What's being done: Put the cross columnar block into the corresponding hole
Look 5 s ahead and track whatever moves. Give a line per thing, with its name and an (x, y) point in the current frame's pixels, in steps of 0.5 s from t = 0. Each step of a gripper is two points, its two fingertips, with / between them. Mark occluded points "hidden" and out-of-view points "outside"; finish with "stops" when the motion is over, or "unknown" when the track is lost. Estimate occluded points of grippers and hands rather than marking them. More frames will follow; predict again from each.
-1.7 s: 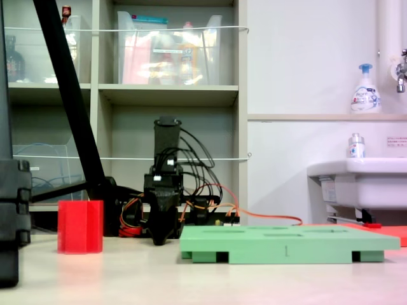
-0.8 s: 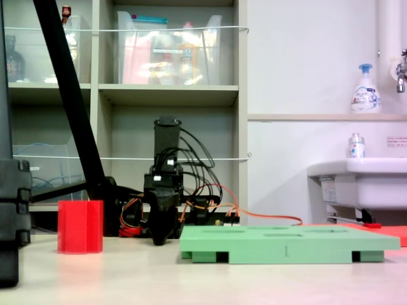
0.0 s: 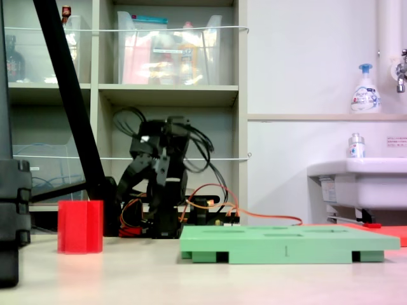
red cross-shaped block: (80, 227) (80, 227) (80, 227) (80, 227) (80, 227) (81, 226) (115, 209) (169, 179) (223, 150) (261, 165) (298, 181)
black robot gripper: (118, 201)/(151, 212) (92, 188)/(138, 206) (66, 174)/(125, 199) (49, 187)/(114, 214) (46, 206)/(108, 230) (52, 210)/(107, 229) (88, 195)/(139, 207) (144, 170)/(192, 174) (200, 144)/(245, 140) (235, 161)/(280, 153) (270, 179)/(315, 166)

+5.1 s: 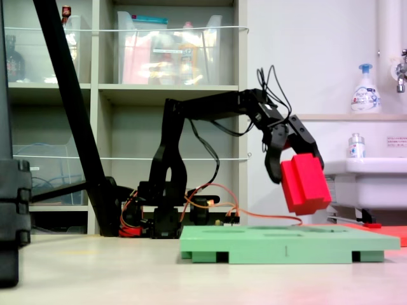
red cross-shaped block: (306, 184) (310, 189) (314, 194) (314, 198) (319, 209) (322, 218) (325, 226) (326, 229) stops
black robot gripper: (277, 182)/(322, 168) (281, 188)/(326, 174) (285, 193)/(331, 179) (286, 196)/(332, 182) (289, 207)/(336, 191) (292, 215)/(339, 199) (297, 224)/(347, 208) (280, 212)/(345, 203) (254, 150)/(287, 148) (176, 119)/(191, 142) (142, 174)/(155, 194)

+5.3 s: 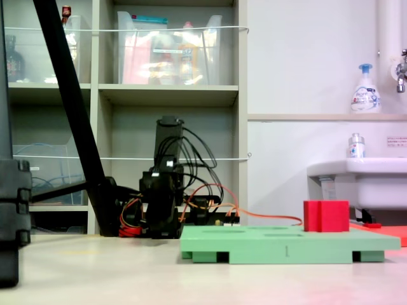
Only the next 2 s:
black robot gripper: (155, 227)/(160, 228) (154, 244)/(158, 244) stops

